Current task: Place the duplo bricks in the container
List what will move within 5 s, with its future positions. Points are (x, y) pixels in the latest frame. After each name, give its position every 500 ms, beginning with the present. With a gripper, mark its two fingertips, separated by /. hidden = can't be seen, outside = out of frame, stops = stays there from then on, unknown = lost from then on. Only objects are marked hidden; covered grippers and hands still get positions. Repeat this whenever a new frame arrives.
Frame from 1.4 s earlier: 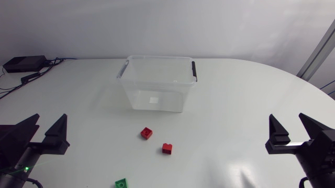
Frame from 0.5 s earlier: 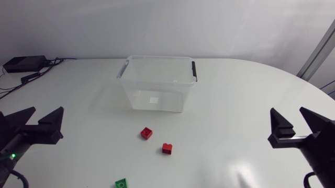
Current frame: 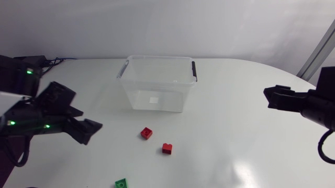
green duplo brick: (121, 184) (121, 184) (121, 184) (121, 184) (121, 184) hidden hidden hidden hidden (144, 96) (142, 96)
lime green duplo brick: hidden hidden hidden hidden hidden hidden hidden hidden (196, 149) (186, 91) (179, 69)
robot's left gripper: (84, 117)/(104, 131) (113, 155)/(119, 182) (110, 174)/outside (116, 174)/outside (120, 182)/outside (125, 184)/outside (120, 166)/(122, 174) (115, 138)/(118, 145) (132, 62)/(139, 65) (138, 60)/(146, 63) (113, 43)/(134, 50)
robot's right gripper: (262, 91)/(290, 96) (242, 104)/(266, 111) (221, 129)/(245, 137) (207, 155)/(234, 159) (196, 170)/(223, 170) outside outside outside (189, 146)/(198, 143) (181, 88)/(190, 88) (173, 64)/(181, 64)

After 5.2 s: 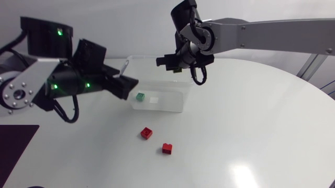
lime green duplo brick: (177, 68) hidden hidden hidden (175, 95) (175, 95) (175, 95) hidden hidden hidden (176, 95)
red duplo brick: (147, 133) (147, 133) (147, 133) (148, 133) (143, 120) (130, 90) (127, 69) (133, 62) hidden hidden hidden
robot's left gripper: (120, 75)/(139, 85) (136, 126)/(149, 142) (141, 133)/(151, 144) (144, 136)/(150, 144) (142, 128)/(147, 133) (124, 92)/(130, 97) (124, 75)/(130, 80) (130, 67)/(137, 70) (134, 62)/(144, 66) (120, 51)/(139, 58) (80, 35)/(106, 43)
robot's right gripper: (171, 67)/(182, 66) (168, 64)/(189, 61) (169, 92)/(194, 86) (168, 129)/(192, 119) (164, 150)/(182, 135) (164, 155)/(179, 140) (169, 151)/(174, 145) (172, 141)/(176, 136) (170, 149)/(181, 136) (166, 154)/(180, 139) (169, 149)/(173, 144)

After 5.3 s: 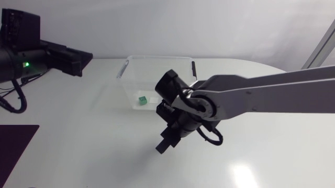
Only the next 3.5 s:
red duplo brick: hidden (169, 86) hidden (155, 95) stops
robot's left gripper: (69, 53)/(96, 62) (56, 77)/(84, 86) (44, 85)/(74, 94) (28, 88)/(62, 96) (14, 89)/(50, 96) (4, 92)/(43, 97) (7, 93)/(45, 97) (22, 103)/(57, 106)
robot's right gripper: (169, 139)/(173, 135) (166, 85)/(172, 82) (166, 72)/(172, 70) (163, 63)/(183, 56) (199, 57)/(226, 50) (237, 71)/(269, 66) (262, 80)/(297, 78) (270, 94)/(305, 93)

